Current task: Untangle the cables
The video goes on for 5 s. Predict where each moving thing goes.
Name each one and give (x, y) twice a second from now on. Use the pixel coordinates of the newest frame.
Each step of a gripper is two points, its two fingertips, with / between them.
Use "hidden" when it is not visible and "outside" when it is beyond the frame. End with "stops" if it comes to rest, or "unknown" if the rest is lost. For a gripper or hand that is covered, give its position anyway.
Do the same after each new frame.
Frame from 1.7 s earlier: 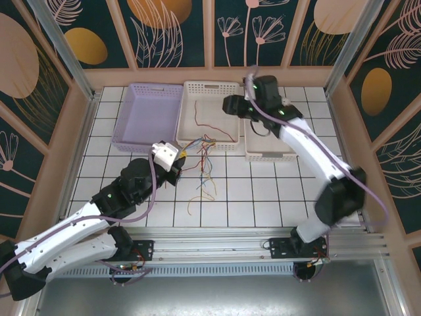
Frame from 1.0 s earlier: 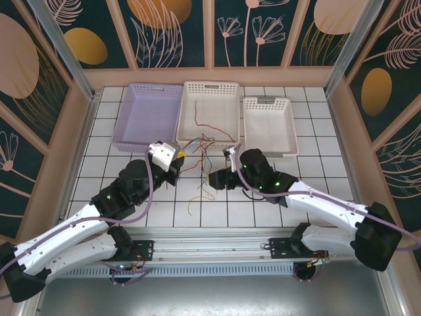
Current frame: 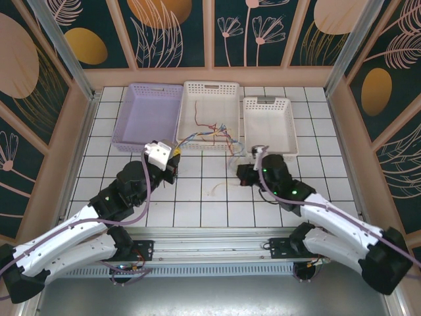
red cable: (229, 146) (240, 157) (211, 167) (214, 165) (225, 163) (236, 162) (257, 167) (276, 172) (260, 157) (230, 132) (209, 119)
red cable: (188, 142) (194, 144) (188, 151) (193, 151) (195, 149) (195, 148) (190, 144) (180, 142) (178, 145) (183, 148) (187, 150)
blue cables: (210, 144) (214, 146) (203, 152) (205, 156) (207, 153) (209, 150) (208, 145) (199, 141) (191, 144) (198, 150) (204, 155)
yellow cables: (215, 157) (222, 153) (209, 159) (209, 161) (212, 159) (215, 156) (215, 153) (202, 153) (190, 158) (199, 161) (205, 163)
robot's left gripper: (177, 148)/(177, 148) (170, 145)/(170, 145) (182, 150)/(182, 150) (189, 153)/(189, 153) (190, 153)/(190, 153) (188, 152)/(188, 152) (175, 146)/(175, 146) (164, 141)/(164, 141) (170, 143)/(170, 143) (178, 150)/(178, 150) (182, 152)/(182, 152)
robot's right gripper: (237, 168)/(237, 168) (259, 169)/(259, 169) (244, 173)/(253, 174) (213, 184)/(224, 181) (207, 169)/(218, 170) (215, 167)/(215, 167) (255, 171)/(255, 171) (280, 174)/(280, 174) (254, 147)/(254, 147) (211, 101)/(211, 101) (204, 110)/(204, 110)

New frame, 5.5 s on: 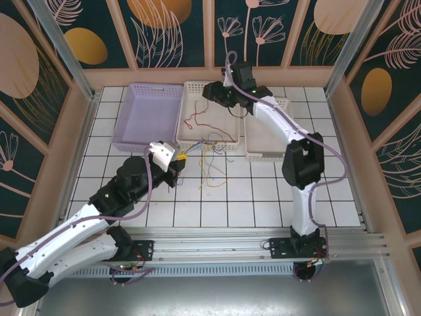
red cable: (195, 115) (204, 124) stops
red cable: (189, 151) (197, 156) (202, 162) (207, 169) (210, 172) (209, 172) stops
blue cables: (205, 155) (209, 161) (213, 164) (217, 167) (219, 169) (218, 169) (216, 170) (214, 171) stops
yellow cables: (207, 164) (212, 169) (217, 172) (222, 175) (224, 176) (224, 176) (222, 176) (220, 176) stops
robot's left gripper: (185, 154)/(185, 154) (195, 157)/(195, 157) (203, 160)/(203, 160) (205, 163)/(205, 163) (206, 165)/(206, 165) (206, 166)/(206, 166) (203, 165)/(206, 170) (199, 168)/(203, 174) (197, 167)/(203, 173) (196, 168)/(200, 173) (198, 171)/(200, 172)
robot's right gripper: (204, 94)/(212, 97) (219, 130)/(226, 130) (215, 173)/(219, 171) (214, 164)/(218, 161) (210, 163)/(213, 160) (207, 159)/(208, 157) (208, 158)/(208, 158) (208, 159)/(208, 159) (203, 161)/(203, 161) (203, 165)/(203, 165) (202, 167)/(202, 167)

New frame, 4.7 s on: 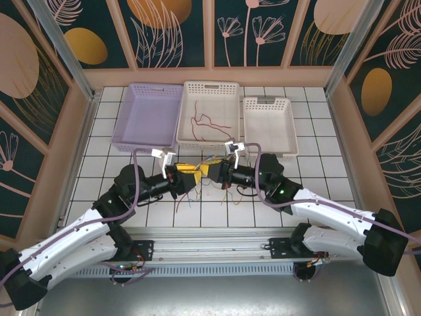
red cable: (205, 172) (207, 173) (204, 170) (202, 164) (202, 157) (194, 156) (184, 158) (203, 161) (210, 162) (212, 163) (214, 164)
blue cables: (213, 173) (214, 173) (216, 174) (222, 173) (230, 171) (222, 174) (210, 173) (222, 169) (225, 171) (225, 176) (227, 179)
yellow cables: (220, 178) (220, 179) (215, 179) (213, 175) (214, 168) (212, 171) (206, 173) (217, 173) (224, 175) (227, 178) (230, 179)
robot's left gripper: (197, 168)/(201, 173) (198, 171)/(198, 171) (190, 165)/(190, 165) (179, 159)/(179, 159) (165, 153)/(165, 153) (160, 151)/(160, 151) (167, 153)/(167, 153) (195, 153)/(195, 153) (203, 153)/(203, 153) (193, 154)/(204, 158) (191, 186)/(199, 189)
robot's right gripper: (202, 166)/(202, 166) (202, 167)/(202, 167) (209, 171)/(210, 171) (247, 157)/(247, 157) (274, 151)/(274, 151) (284, 154)/(284, 155) (259, 156)/(271, 159) (212, 184)/(219, 178) (201, 181)/(207, 176) (207, 176)/(207, 176) (212, 173)/(212, 173)

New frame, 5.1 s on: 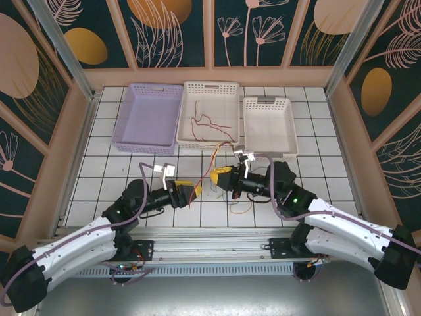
red cable: (214, 164) (212, 165) (210, 167) (215, 166) (228, 163) (235, 160) (237, 160) (237, 163) (230, 166) (223, 169) (220, 171)
blue cables: (227, 180) (226, 180) (223, 182) (211, 179) (186, 172) (176, 171) (184, 175) (188, 178) (191, 184) (194, 190) (197, 192)
yellow cables: (230, 180) (229, 180) (228, 181) (226, 178) (221, 168) (221, 164) (226, 166) (226, 170) (221, 175) (216, 179) (215, 181)
robot's left gripper: (193, 184)/(200, 188) (202, 184)/(208, 192) (205, 179)/(214, 190) (207, 180)/(207, 180) (169, 166)/(169, 166) (143, 161)/(143, 161) (149, 166)/(149, 166) (164, 168)/(164, 168) (191, 165)/(191, 165) (200, 161)/(200, 161) (203, 162)/(203, 162)
robot's right gripper: (212, 174)/(212, 174) (210, 175)/(210, 174) (205, 178)/(205, 178) (210, 174)/(210, 174) (257, 161)/(257, 161) (274, 164)/(274, 164) (295, 163)/(295, 163) (293, 163)/(298, 171) (271, 160)/(280, 165) (230, 180)/(238, 182) (224, 172)/(229, 173)

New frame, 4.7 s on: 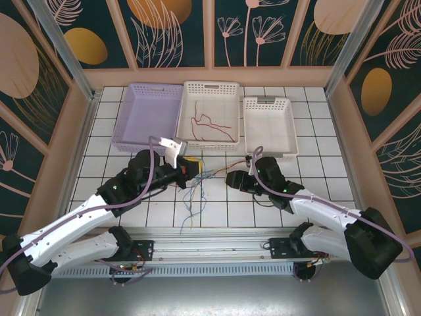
red cable: (220, 171) (219, 171) (219, 171) (220, 170) (221, 168) (227, 165) (235, 161) (234, 163) (233, 163) (231, 166) (225, 172)
blue cables: (195, 192) (198, 192) (200, 194) (204, 195) (208, 197) (216, 197) (226, 194) (225, 196) (225, 197) (224, 199) (212, 196)
yellow cables: (214, 181) (215, 181) (216, 181) (217, 182) (219, 182) (224, 180) (230, 176) (229, 176) (229, 177) (227, 179) (219, 181)
robot's left gripper: (202, 162)/(202, 162) (204, 161)/(204, 161) (208, 165)/(208, 165) (210, 166)/(210, 166) (211, 170)/(211, 170) (202, 167)/(211, 180) (195, 185)/(205, 196) (199, 190)/(207, 197) (203, 193)/(210, 198) (206, 194)/(206, 194) (201, 186)/(201, 186)
robot's right gripper: (226, 178)/(233, 180) (222, 171)/(228, 173) (219, 168)/(223, 170) (216, 165)/(219, 167) (217, 161)/(217, 161) (230, 157)/(230, 157) (244, 151)/(244, 151) (243, 153)/(243, 153) (243, 153)/(243, 153) (243, 154)/(243, 154) (235, 164)/(241, 166)

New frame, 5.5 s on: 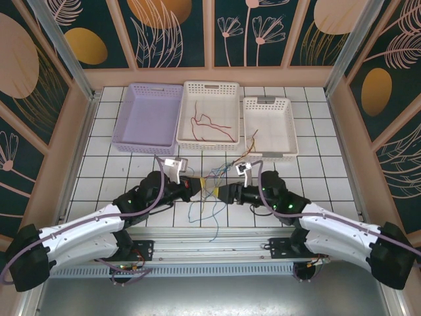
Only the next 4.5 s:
red cable: (227, 166) (227, 166) (213, 166) (173, 159) (140, 141) (169, 115) (196, 92) (219, 77) (228, 98) (219, 76)
blue cables: (211, 195) (213, 194) (227, 187) (247, 181) (260, 180) (257, 178) (255, 177) stops
yellow cables: (222, 177) (222, 177) (223, 179) (234, 178) (246, 176) (245, 178) stops
robot's left gripper: (203, 180)/(203, 180) (204, 180)/(204, 180) (192, 170)/(192, 170) (151, 155)/(151, 155) (84, 138)/(84, 138) (161, 105)/(161, 105) (179, 54)/(179, 54) (197, 38)/(197, 38) (206, 56)/(206, 56) (199, 33)/(199, 33)
robot's right gripper: (215, 190)/(222, 188) (214, 184)/(221, 184) (229, 177)/(229, 177) (269, 169)/(269, 169) (280, 174)/(280, 174) (274, 168)/(274, 169) (273, 165)/(274, 165) (270, 165)/(270, 165) stops

